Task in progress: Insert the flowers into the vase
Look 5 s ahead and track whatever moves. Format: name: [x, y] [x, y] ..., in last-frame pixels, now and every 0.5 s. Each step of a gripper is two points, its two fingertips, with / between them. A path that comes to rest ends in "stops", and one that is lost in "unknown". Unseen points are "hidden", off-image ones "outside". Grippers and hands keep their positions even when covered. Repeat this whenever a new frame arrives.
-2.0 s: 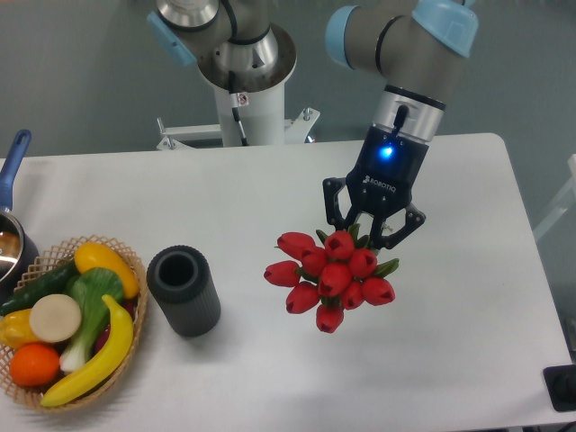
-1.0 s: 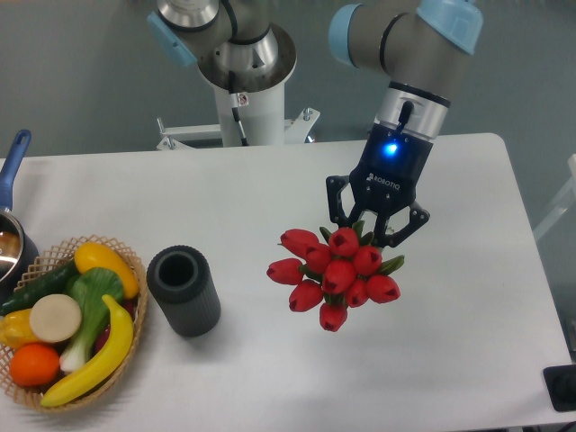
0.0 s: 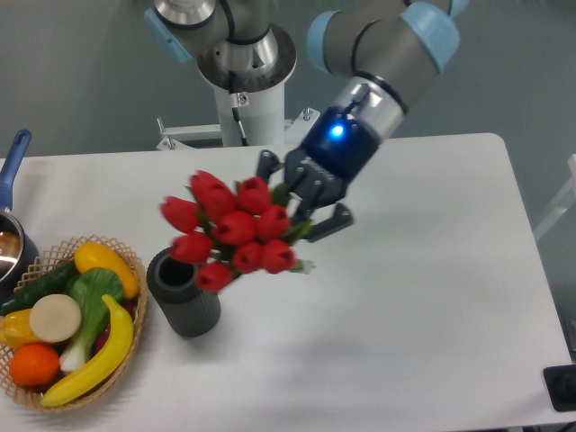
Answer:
red tulip bouquet: [238, 233] [135, 219] [94, 193] [86, 175] [92, 177] [99, 185] [111, 200] [129, 220] [140, 234] [144, 239] [145, 239]
gripper: [278, 256]/[258, 240] [173, 254]/[157, 235] [122, 231]/[111, 211] [108, 211]/[98, 191] [116, 217]/[105, 196] [120, 225]/[110, 204] [131, 238]/[120, 217] [150, 256]/[139, 236] [160, 265]/[148, 245] stops

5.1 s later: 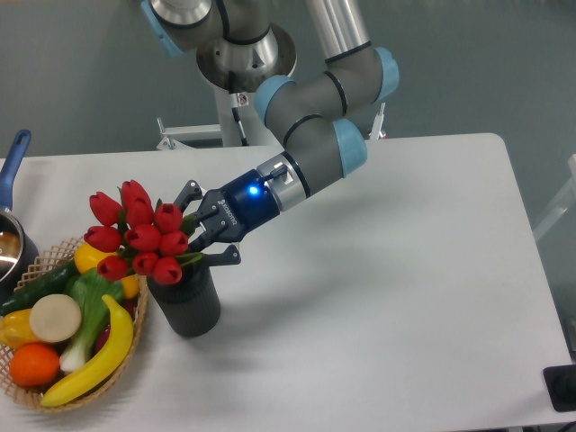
red tulip bouquet: [146, 239] [151, 243] [158, 247] [165, 251] [173, 253] [183, 252] [184, 249] [183, 251] [176, 257] stops
dark grey ribbed vase: [184, 291] [184, 291] [184, 291] [184, 291] [186, 293] [193, 300] [195, 301] [197, 303] [206, 307] stops
gripper: [162, 265]/[151, 246] [169, 269]/[158, 250] [176, 275]/[165, 256] [179, 275]/[167, 255] [188, 280]/[168, 248] [203, 284]/[172, 235] [209, 280]/[177, 233] [215, 278]/[182, 233] [228, 270]/[193, 228] [243, 273]/[207, 233] [306, 247]/[266, 218]

